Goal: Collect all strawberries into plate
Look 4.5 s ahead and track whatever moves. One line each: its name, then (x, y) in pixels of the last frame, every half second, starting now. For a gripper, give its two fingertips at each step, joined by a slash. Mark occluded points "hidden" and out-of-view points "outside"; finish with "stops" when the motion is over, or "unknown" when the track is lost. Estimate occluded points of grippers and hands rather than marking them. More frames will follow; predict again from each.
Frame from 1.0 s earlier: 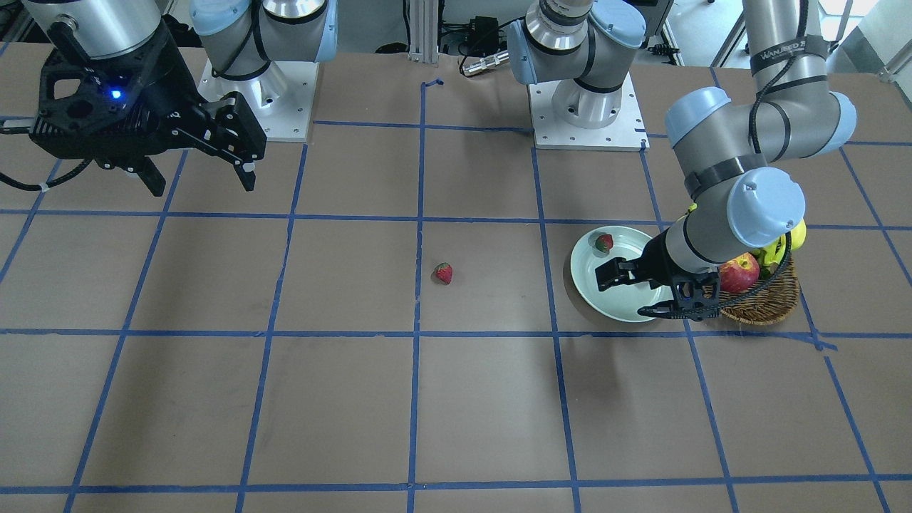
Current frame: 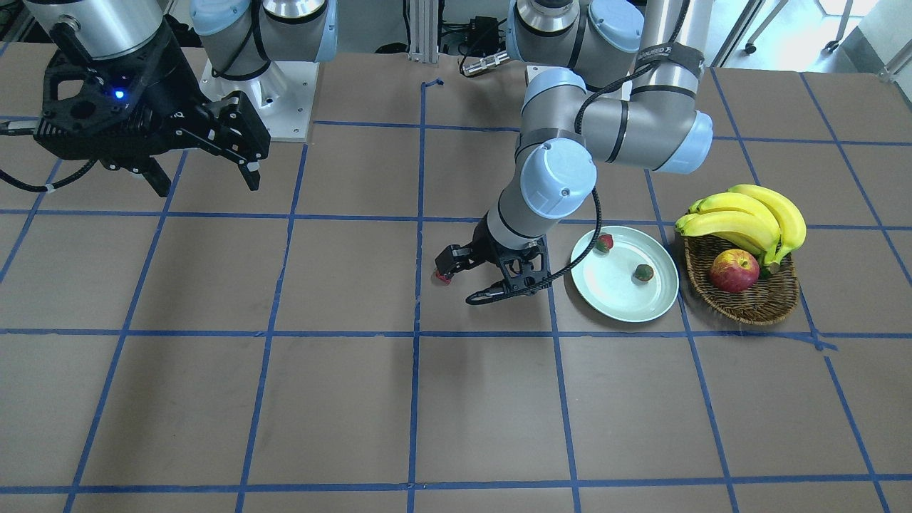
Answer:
red strawberry: (443, 272) (443, 272) (446, 273) (494, 285) (543, 297) (582, 296) (615, 286) (616, 273) (598, 258) (593, 254)
robot's left gripper: (493, 262)/(448, 274) (467, 263)/(424, 276) (459, 264)/(425, 275) (450, 277)/(435, 281) (514, 299)/(499, 304) (608, 280)/(592, 284) (626, 274)/(610, 276) (663, 285)/(622, 289) (679, 281)/(623, 287) (690, 228)/(628, 231)

